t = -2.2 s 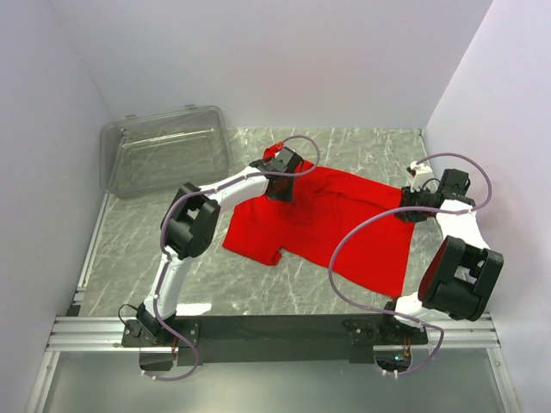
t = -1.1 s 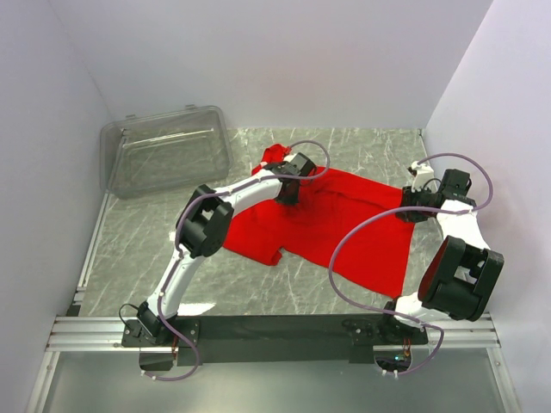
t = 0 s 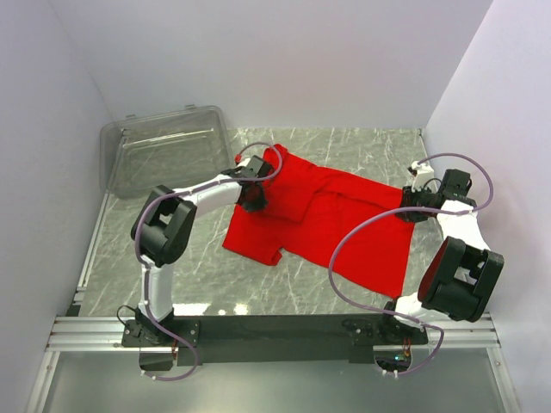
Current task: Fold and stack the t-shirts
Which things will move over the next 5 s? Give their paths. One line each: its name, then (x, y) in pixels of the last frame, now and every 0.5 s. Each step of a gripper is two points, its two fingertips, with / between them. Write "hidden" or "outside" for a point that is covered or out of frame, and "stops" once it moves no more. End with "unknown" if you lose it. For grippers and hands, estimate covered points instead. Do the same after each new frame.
robot's left gripper: (258, 210)/(261, 209) (248, 207)/(266, 202) (220, 210)/(237, 203) (272, 149)/(285, 144) (282, 153)/(293, 149) (278, 151)/(288, 147) stops
robot's right gripper: (396, 214)/(399, 213) (391, 220)/(395, 219) (381, 238)/(385, 234) (382, 219)/(387, 218) (386, 207)/(391, 207) stops

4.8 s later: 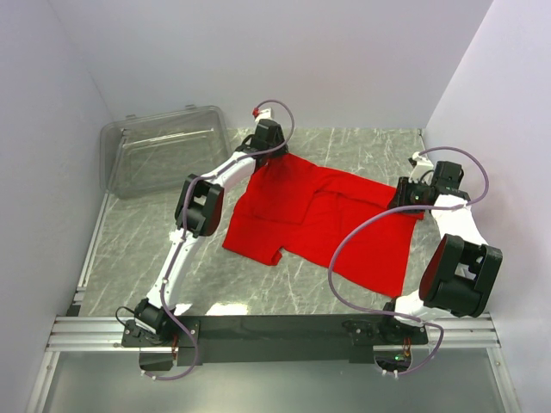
robot's left gripper: (278, 150)/(287, 148) (278, 149)/(286, 147) (281, 149)/(287, 148) (283, 150)/(288, 149) (283, 148)/(283, 148) (265, 139)/(265, 139) (257, 138)/(265, 136) (233, 125)/(253, 123) (216, 212)/(233, 206) (222, 227)/(237, 221) (225, 228)/(238, 223)
robot's right gripper: (389, 206)/(394, 206) (389, 206)/(394, 207) (389, 206)/(394, 207) (389, 206)/(394, 206) (390, 206)/(395, 206) (391, 207)/(396, 207) (393, 205)/(398, 205) (390, 226)/(396, 220) (385, 286)/(389, 271) (386, 292)/(388, 276) (386, 292)/(389, 276)

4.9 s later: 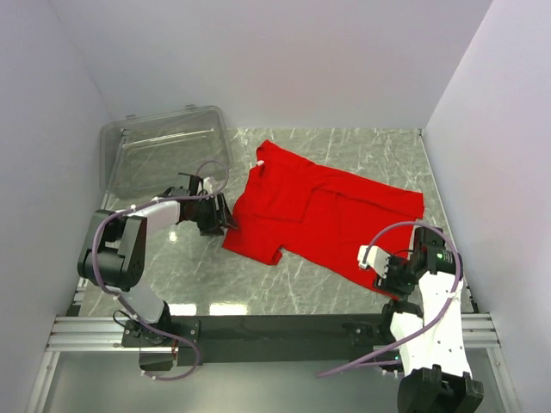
red t-shirt: (321, 216) (321, 216) (321, 216) (321, 216) (321, 216) (321, 216) (321, 216) (322, 216) (319, 213) (316, 209) (307, 210)
robot's left gripper: (224, 232)/(237, 227) (229, 221)/(239, 218) (232, 224)/(239, 221) (235, 221)/(235, 221) (235, 211)/(235, 211) (234, 210)/(234, 210) (231, 207)/(231, 207) (229, 207)/(229, 207) (225, 200)/(225, 200) (222, 195)/(222, 195) (211, 190)/(211, 190)
robot's right gripper: (387, 292)/(390, 276) (386, 292)/(389, 276) (387, 292)/(390, 277) (390, 292)/(393, 277) (388, 290)/(390, 274) (382, 294)/(382, 277) (378, 296)/(380, 279) (382, 289)/(383, 286) (372, 273)/(372, 273) (373, 272)/(373, 272) (342, 261)/(342, 261)

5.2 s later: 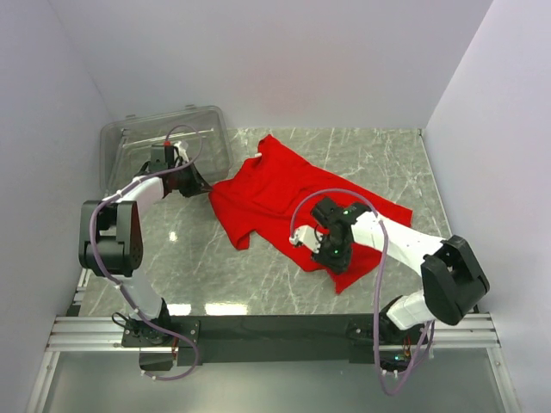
red t-shirt: (303, 210) (306, 215) (306, 215) (306, 215) (306, 214) (303, 209) (305, 207) (310, 207) (313, 205) stops
robot's left gripper: (211, 189)/(211, 189) (211, 191)/(211, 191) (211, 191)/(211, 191) (211, 191)/(211, 191) (211, 191)/(211, 191) (212, 188)/(212, 188) (209, 191)/(209, 191) (221, 178)/(221, 178) (241, 163)/(241, 163) (251, 157)/(251, 157) (250, 156)/(250, 156)
robot's right gripper: (337, 273)/(338, 267) (336, 289)/(337, 279) (349, 307)/(349, 295) (347, 310)/(349, 297) (351, 297)/(351, 297) (337, 279)/(337, 279) (361, 286)/(361, 286) (373, 284)/(373, 284) (382, 276)/(382, 276) (386, 272)/(386, 272) (387, 259)/(387, 259)

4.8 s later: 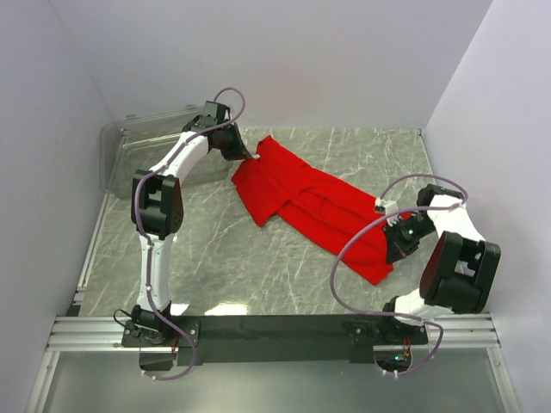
robot's left gripper: (251, 157)/(251, 157) (249, 155)/(249, 155) (248, 153)/(248, 153) (248, 152)/(248, 152) (248, 152)/(248, 152) (247, 152)/(247, 152) (244, 153)/(250, 150) (242, 136)/(255, 131) (225, 146)/(240, 142) (208, 159)/(222, 154) (208, 159)/(222, 154)
robot's right gripper: (387, 262)/(387, 262) (385, 259)/(385, 259) (389, 245)/(389, 245) (388, 246)/(388, 246) (389, 245)/(389, 245) (389, 244)/(389, 244) (387, 242)/(392, 239) (394, 212)/(402, 208) (396, 208)/(404, 203) (398, 219)/(404, 213) (402, 217)/(402, 216)

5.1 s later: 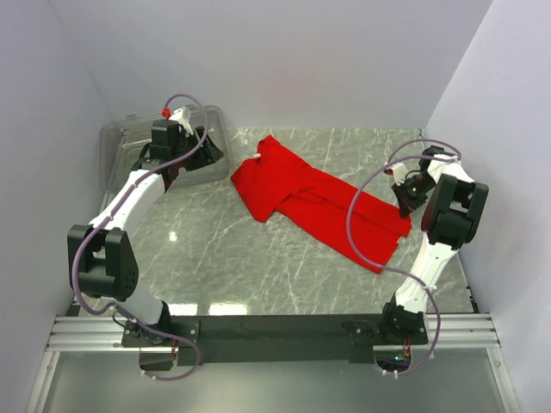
red t-shirt: (317, 202) (324, 198) (335, 192) stops
robot's left gripper: (208, 159)/(222, 154) (208, 160)/(223, 154) (231, 175)/(244, 171) (248, 215)/(261, 208) (264, 209)/(269, 206) (269, 206)/(269, 206) (279, 167)/(279, 167) (287, 158)/(287, 158) (288, 143)/(295, 135) (273, 155)/(281, 149) (279, 179)/(289, 174)
robot's right gripper: (401, 217)/(401, 217) (407, 208)/(407, 208) (414, 192)/(425, 187) (399, 182)/(411, 175) (352, 224)/(359, 215) stops

